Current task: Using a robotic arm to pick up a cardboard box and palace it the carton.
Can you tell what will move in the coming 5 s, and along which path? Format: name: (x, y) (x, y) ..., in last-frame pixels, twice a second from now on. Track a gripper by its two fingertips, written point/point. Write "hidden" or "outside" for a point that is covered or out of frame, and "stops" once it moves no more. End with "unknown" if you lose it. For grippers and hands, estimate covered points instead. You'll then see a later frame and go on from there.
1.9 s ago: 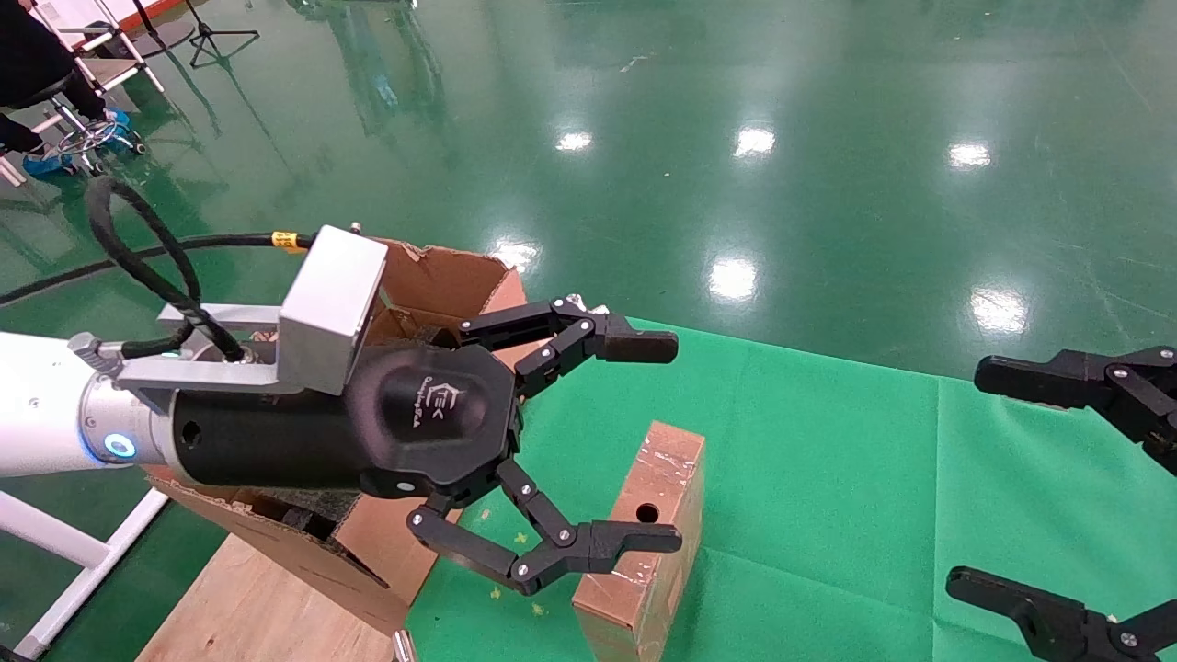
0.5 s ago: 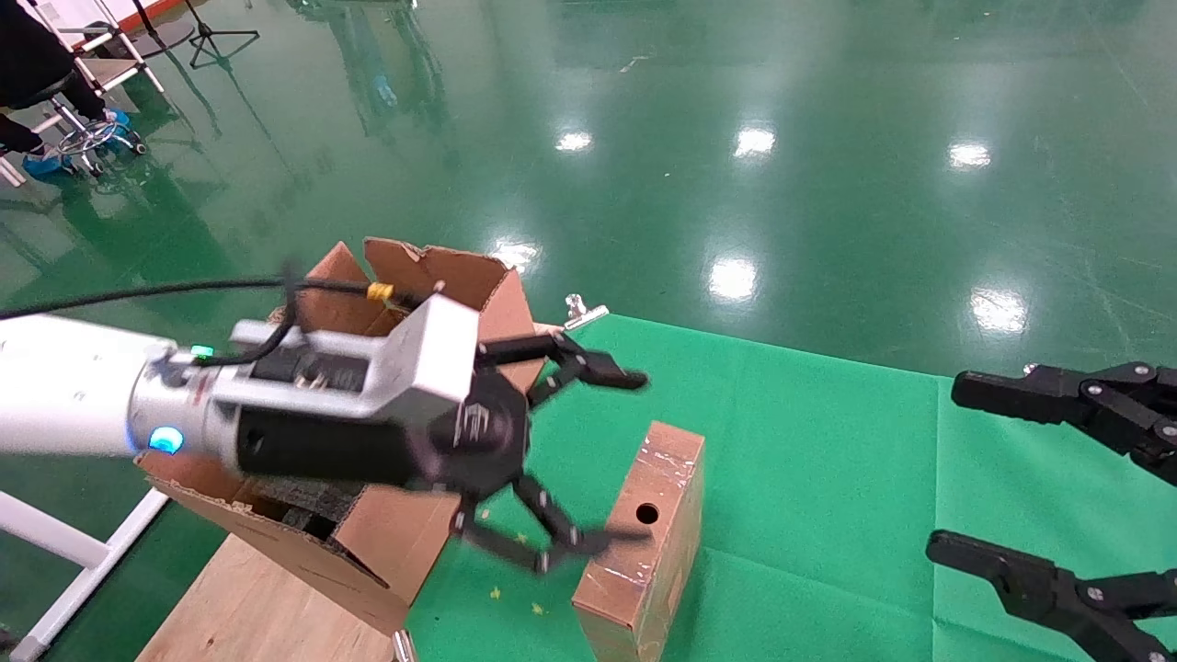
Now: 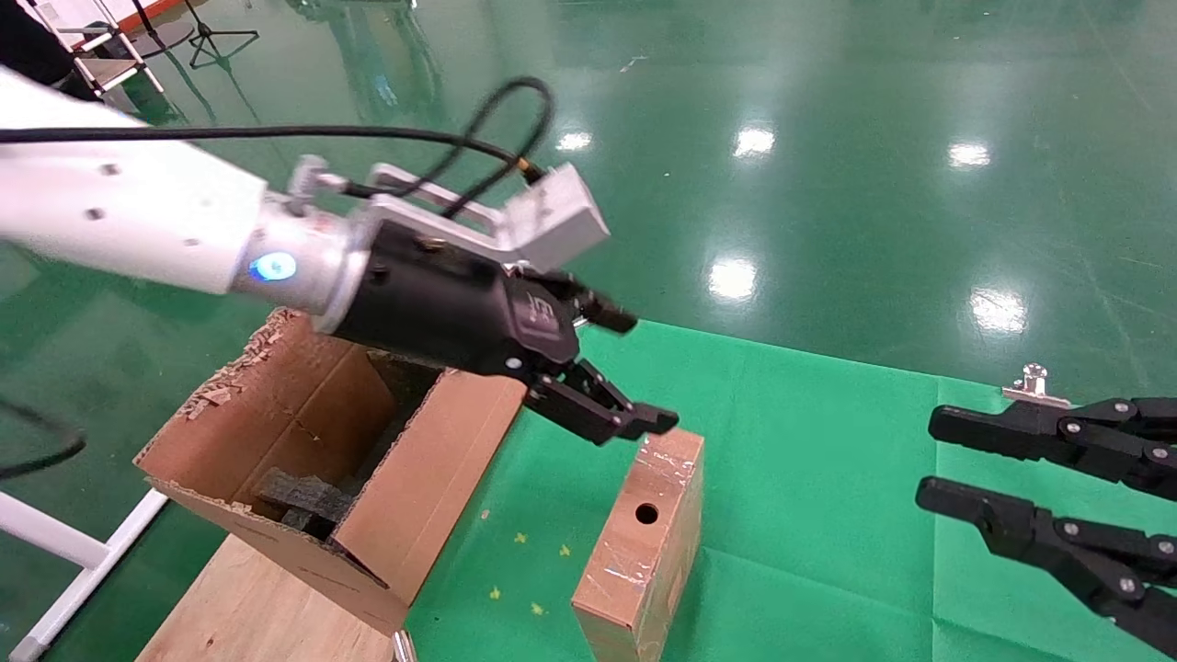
small cardboard box: (642, 550) (642, 550) (642, 550) (642, 550) (641, 551) (640, 552) (620, 523) (471, 348) (280, 253) (266, 325) (284, 372)
robot's left gripper: (665, 425)/(639, 342) (696, 468)/(649, 396) (710, 553)/(655, 477) (694, 587)/(641, 508) (690, 591)/(638, 512) (689, 585)/(645, 518) (650, 526)/(631, 488) (476, 265)/(466, 249) (273, 233)/(261, 221) (270, 308)/(257, 298) (271, 343)/(260, 336)
robot's right gripper: (1109, 559)/(1117, 477) (1103, 525)/(1105, 504) (1103, 519)/(1104, 509) (1103, 519)/(1104, 509) (1103, 524)/(1106, 503) (1110, 560)/(1118, 476) (1139, 616)/(1152, 445) (1161, 645)/(1173, 434) stops

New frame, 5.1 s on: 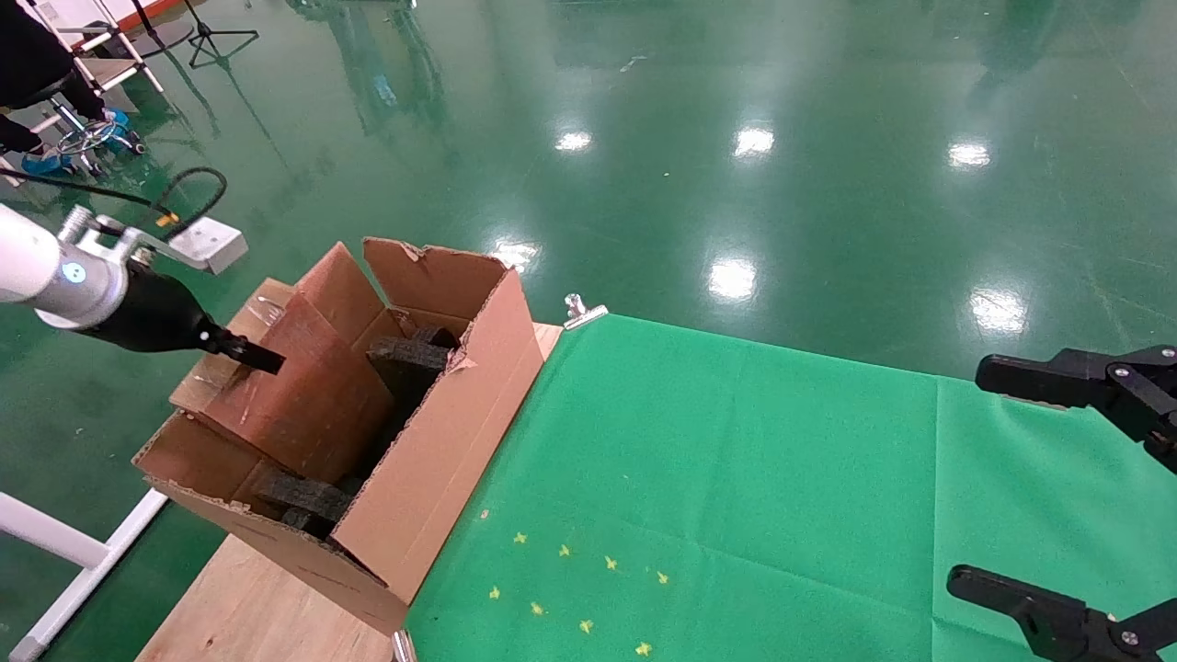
small cardboard box: (287, 381) (306, 412) (315, 427) (323, 434) (359, 460) (373, 471) (373, 471) (373, 471) (373, 471) (373, 471) hidden
robot's left gripper: (275, 352)/(264, 345) (300, 397)/(289, 391) (310, 419)/(299, 413) (312, 424)/(293, 414) (333, 381)/(298, 362) (371, 299)/(332, 264) (441, 313)/(408, 268) (539, 342)/(513, 284) (614, 385)/(596, 304) (662, 464)/(654, 337) (671, 544)/(673, 373)

